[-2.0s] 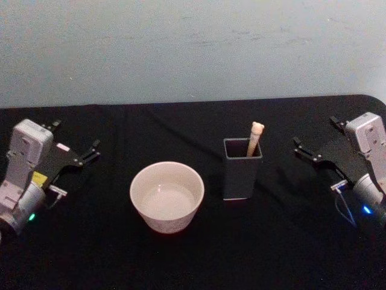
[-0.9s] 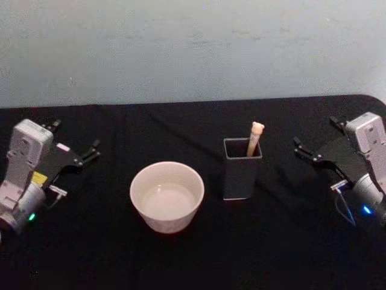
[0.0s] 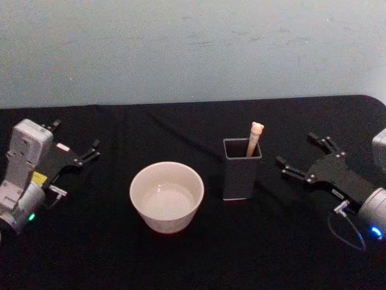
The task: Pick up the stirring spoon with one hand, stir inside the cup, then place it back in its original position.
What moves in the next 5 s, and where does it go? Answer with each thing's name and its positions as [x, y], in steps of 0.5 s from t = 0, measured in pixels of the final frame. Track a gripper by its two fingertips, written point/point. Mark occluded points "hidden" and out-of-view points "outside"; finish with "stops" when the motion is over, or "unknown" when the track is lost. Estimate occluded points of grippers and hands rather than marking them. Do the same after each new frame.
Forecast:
metal spoon with cream handle: [248, 157] [248, 157] [248, 157] [248, 157] [248, 157] [248, 157] [249, 156] [252, 138] [255, 109] [223, 106] [193, 138]
robot's right gripper: [280, 160]/[310, 138] [255, 153]/[282, 130] [246, 137]/[273, 117] [245, 137]/[271, 118] [246, 136]/[270, 119] [251, 131]/[264, 122] [256, 130]/[262, 125] [258, 117]/[264, 113] [268, 76]/[274, 73] [238, 68]/[244, 64] [187, 115]/[193, 109]

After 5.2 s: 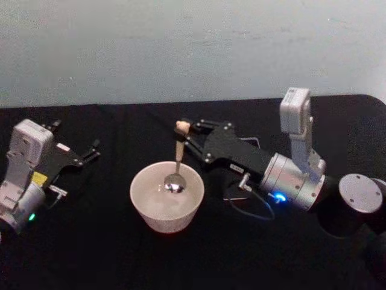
metal spoon with cream handle: [179, 158] [165, 181] [168, 172] [176, 164] [180, 177] [168, 187] [171, 175] [173, 171] [171, 186] [162, 187] [169, 179]
robot's right gripper: [178, 131]/[183, 124] [160, 157]/[165, 149] [153, 147]/[158, 140] [174, 135]/[180, 129] [177, 155]/[182, 148] [158, 165]/[162, 158] [155, 147]/[160, 141] [172, 141]/[178, 135] [164, 163]/[169, 156] [148, 164]/[153, 157] [156, 144]/[162, 138]

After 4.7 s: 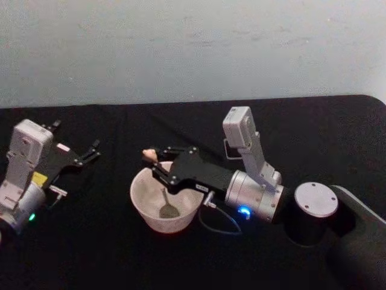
metal spoon with cream handle: [160, 185] [173, 175] [174, 180] [165, 180] [167, 169] [177, 154] [195, 126] [226, 99] [247, 99] [252, 113] [249, 134]
robot's right gripper: [147, 158]/[153, 152] [161, 142]/[166, 136] [167, 152]/[172, 146] [152, 154]/[157, 147] [158, 138]/[164, 132] [171, 122]/[177, 117] [197, 90]/[203, 87] [234, 61]/[241, 59] [260, 61]/[267, 59] [262, 77]/[269, 75] [254, 101]/[261, 99]

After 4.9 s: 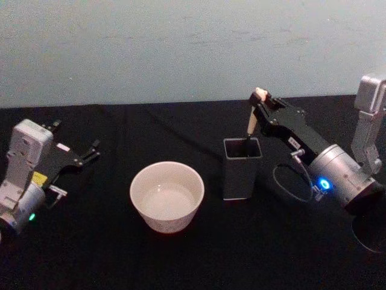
metal spoon with cream handle: [250, 132] [248, 142] [247, 147] [247, 148] [247, 151] [247, 155] [247, 158] stops
robot's right gripper: [255, 98]/[262, 96] [251, 111]/[258, 110] [250, 115]/[257, 113] [249, 116]/[256, 114] [250, 116]/[256, 114] [244, 116]/[261, 111] [238, 119]/[267, 110] [250, 97]/[283, 90] [292, 101]/[332, 96] [292, 134]/[330, 129] [292, 132]/[330, 128]

